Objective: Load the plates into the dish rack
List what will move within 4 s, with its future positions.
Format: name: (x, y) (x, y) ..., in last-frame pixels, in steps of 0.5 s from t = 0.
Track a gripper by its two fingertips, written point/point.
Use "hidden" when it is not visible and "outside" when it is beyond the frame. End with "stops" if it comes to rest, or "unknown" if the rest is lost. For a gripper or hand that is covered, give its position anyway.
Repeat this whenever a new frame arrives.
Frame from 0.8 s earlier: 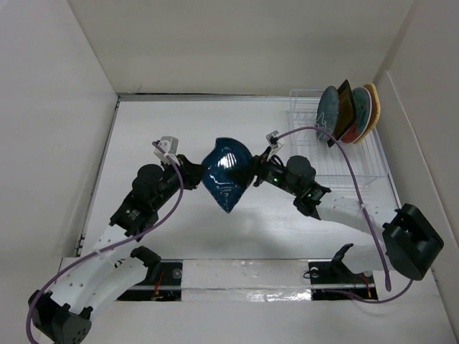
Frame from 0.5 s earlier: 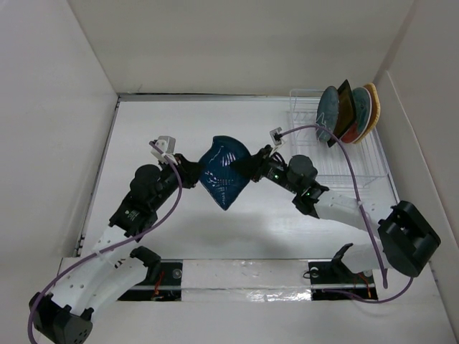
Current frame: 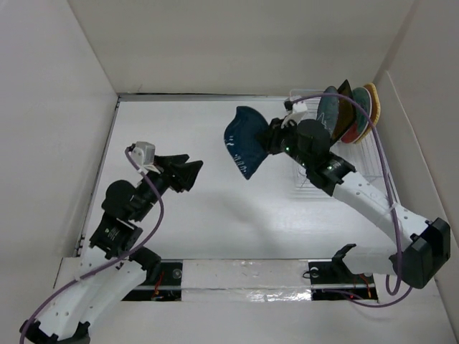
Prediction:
dark blue leaf-shaped plate: (247, 140) (295, 124) (316, 117) (319, 117) (314, 120) (309, 122) stops
robot's left gripper: (190, 155)/(201, 159) (187, 163)/(196, 171) (183, 163)/(194, 171) (182, 160)/(194, 167) (182, 158)/(194, 162) (185, 159)/(197, 164) (187, 160)/(199, 164) stops
robot's right gripper: (257, 132)/(262, 131) (316, 104)/(322, 104) (323, 102)/(329, 102) (325, 103)/(330, 101) (319, 103)/(324, 102) (315, 110)/(319, 109) (307, 108)/(330, 108) (278, 109)/(302, 105) (240, 169)/(256, 157)

